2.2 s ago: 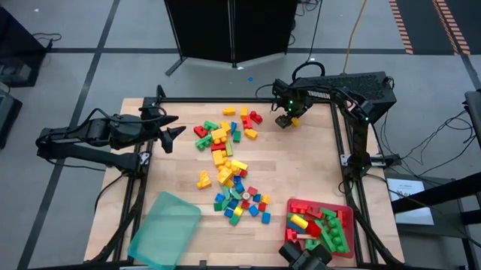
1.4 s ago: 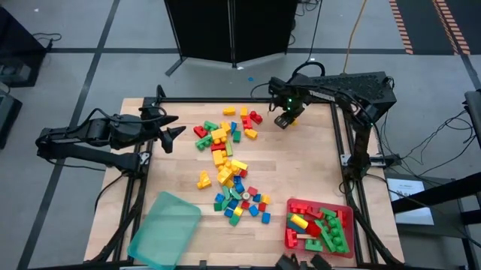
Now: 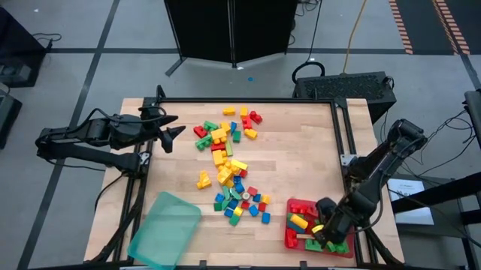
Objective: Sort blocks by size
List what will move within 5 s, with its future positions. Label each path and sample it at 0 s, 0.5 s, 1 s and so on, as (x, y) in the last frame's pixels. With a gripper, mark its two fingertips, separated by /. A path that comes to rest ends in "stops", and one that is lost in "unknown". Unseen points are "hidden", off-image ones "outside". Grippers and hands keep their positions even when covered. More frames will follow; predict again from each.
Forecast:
yellow toy brick: (250, 133) (250, 133) (250, 133) (250, 133) (250, 133) (256, 138) (281, 162) (329, 207) (342, 216) stops
robot's right gripper: (325, 237)/(334, 233) (289, 206)/(301, 202) (254, 142)/(264, 135) (246, 140)/(251, 128) (250, 138)/(255, 130) (252, 136)/(254, 131) (289, 169)/(292, 164) (332, 211)/(337, 208) (345, 221)/(352, 215) (312, 207)/(321, 201) (258, 126)/(265, 119)

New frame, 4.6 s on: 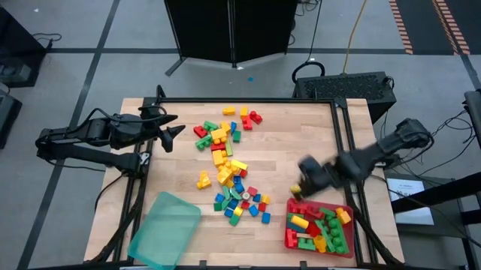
red toy brick: (256, 117) (256, 117) (256, 117) (256, 117) (254, 117) (258, 121) (286, 160) (325, 208) (330, 215) stops
robot's right gripper: (297, 189)/(306, 184) (254, 121)/(261, 115) (252, 122)/(260, 110) (258, 123)/(265, 115) (261, 122)/(264, 119) (264, 125)/(266, 122) (294, 165)/(297, 160) (327, 207)/(331, 204) (338, 219)/(343, 214) (319, 217)/(328, 209) (257, 144)/(266, 141)

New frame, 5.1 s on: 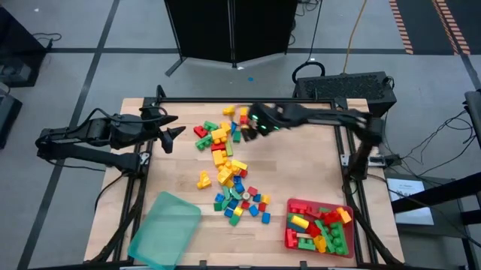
red toy brick: (244, 123) (244, 123) (244, 123) (245, 124) hidden (307, 205) (311, 207) (315, 208) stops
robot's right gripper: (248, 135)/(257, 132) (239, 126)/(248, 122) (241, 127)/(249, 124) (249, 132)/(254, 130) (264, 152)/(268, 147) (317, 198)/(322, 195) (322, 214)/(326, 209) (327, 215)/(330, 209) (327, 221)/(334, 209) (278, 162)/(288, 156) (241, 119)/(251, 117)

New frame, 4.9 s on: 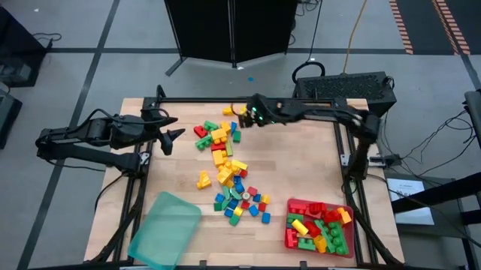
yellow toy brick: (243, 112) (243, 112) (243, 112) (242, 112) (243, 113) hidden hidden hidden hidden hidden (334, 228)
robot's right gripper: (245, 121)/(255, 120) (237, 112)/(247, 110) (239, 114)/(249, 114) (238, 112)/(247, 112) (238, 115)/(245, 115) (241, 100)/(246, 100) (263, 116)/(268, 113) (299, 172)/(305, 170) (327, 227)/(333, 226) (345, 235)/(352, 233) (340, 237)/(349, 234)

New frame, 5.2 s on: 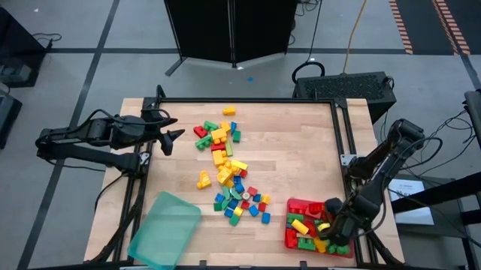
robot's right gripper: (332, 236)/(341, 234) (265, 163)/(272, 159) (225, 130)/(229, 118) (223, 137)/(224, 123) (219, 141)/(219, 127) (221, 140)/(222, 133) (219, 132)/(221, 127) (269, 161)/(272, 156) (318, 229)/(323, 225) (342, 251)/(348, 248) (336, 249)/(342, 247)

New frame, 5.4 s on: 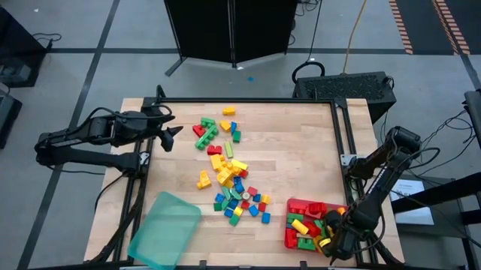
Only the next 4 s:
robot's right gripper: (334, 251)/(348, 244) (312, 228)/(328, 224) (261, 170)/(272, 163) (230, 162)/(235, 148) (225, 170)/(225, 155) (220, 172)/(215, 157) (218, 185)/(212, 171) (224, 185)/(219, 171) (223, 179)/(221, 172)

